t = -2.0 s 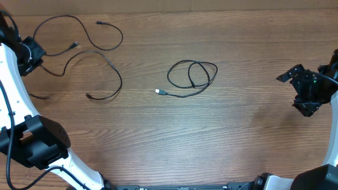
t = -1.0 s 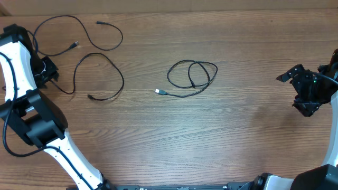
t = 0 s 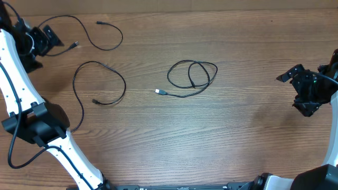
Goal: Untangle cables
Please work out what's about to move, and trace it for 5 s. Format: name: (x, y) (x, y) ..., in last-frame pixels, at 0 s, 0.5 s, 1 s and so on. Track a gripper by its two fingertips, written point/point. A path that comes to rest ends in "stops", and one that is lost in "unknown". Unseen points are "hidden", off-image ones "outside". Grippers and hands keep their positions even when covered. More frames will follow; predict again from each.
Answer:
black USB cable: (76, 99) (76, 99) (76, 99) (76, 99) (76, 99) (76, 99) (76, 98) (76, 96) (77, 93) stops
robot's left gripper: (44, 66)/(63, 46) (38, 96)/(59, 79) (15, 134)/(32, 111) (25, 132)/(41, 110) (22, 128)/(39, 107) (11, 140)/(22, 120) (21, 121)/(22, 119) (32, 105)/(32, 105) (19, 95)/(20, 92) (62, 65)/(70, 46) (104, 57)/(122, 45)

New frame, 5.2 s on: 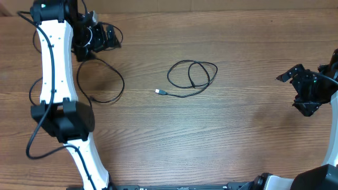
black USB cable: (77, 92) (77, 92) (77, 92) (77, 92) (77, 92) (77, 92) (77, 92) (77, 91) (79, 87) (70, 83) (67, 77)
robot's left gripper: (96, 58)/(119, 47) (99, 71)/(125, 59) (85, 84)/(113, 69) (70, 97)/(93, 79) (63, 117)/(81, 96) (54, 123)/(69, 102) (60, 133)/(71, 114) (67, 128)/(72, 119) (65, 119)/(65, 119) (41, 112)/(42, 112) (34, 100)/(34, 100)

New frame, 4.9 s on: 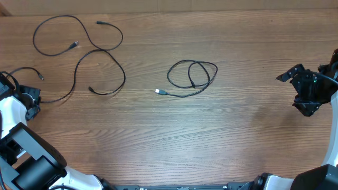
robot's left gripper: (35, 101)/(35, 101) (42, 103)/(42, 103) (42, 105)/(47, 94) (37, 97)/(46, 77) (97, 78)/(109, 61) (123, 71)/(145, 66) (105, 77)/(126, 76) (104, 87)/(124, 86) (106, 92)/(123, 93) (100, 68)/(117, 69) (108, 86)/(122, 88)

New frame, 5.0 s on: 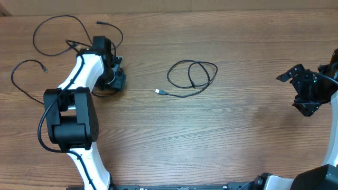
black USB cable: (69, 77) (66, 80) (60, 90) (60, 90) (60, 90) (60, 90) (60, 90) (60, 90) (59, 87) (58, 84) (57, 83)
robot's left gripper: (108, 86)/(122, 88) (113, 92)/(115, 92) (103, 99)/(104, 99) (89, 80)/(114, 78) (114, 68)/(134, 64) (77, 74)/(77, 74) (32, 108)/(32, 108) (39, 125)/(39, 125) (46, 127)/(46, 127) (49, 115)/(49, 115) (53, 116)/(53, 115)

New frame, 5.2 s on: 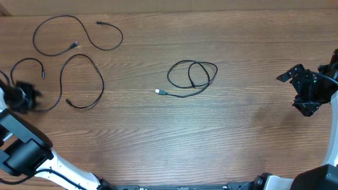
black USB cable with silver plug: (190, 79) (190, 79) (190, 79) (190, 79) (190, 79) (190, 79) (190, 79) (187, 74) (185, 74) (176, 88) (162, 99)
robot's left gripper: (43, 102)/(44, 98) (93, 65)/(106, 48) (150, 56)/(174, 54) (183, 57)/(205, 61) (208, 67)/(226, 73) (209, 73)/(220, 76) (214, 79)/(214, 79) (211, 60)/(211, 60) (203, 48)/(203, 48) (200, 52)/(200, 52) (172, 68)/(172, 68)

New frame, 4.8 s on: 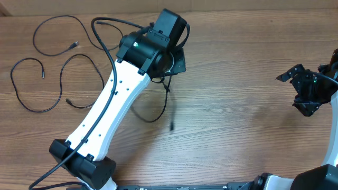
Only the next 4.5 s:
black USB cable with silver plug: (157, 96) (168, 105) (177, 107) (186, 110) (186, 110) (186, 110) (186, 110) (187, 115) (168, 71) (157, 67)
robot's left gripper: (172, 66)/(172, 66) (183, 75)/(184, 75) (160, 85)/(186, 86) (143, 95)/(169, 92) (136, 94)/(164, 92) (147, 113)/(164, 111) (151, 118)/(161, 116) (160, 114)/(160, 114) (152, 64)/(153, 64) (148, 54)/(148, 54)

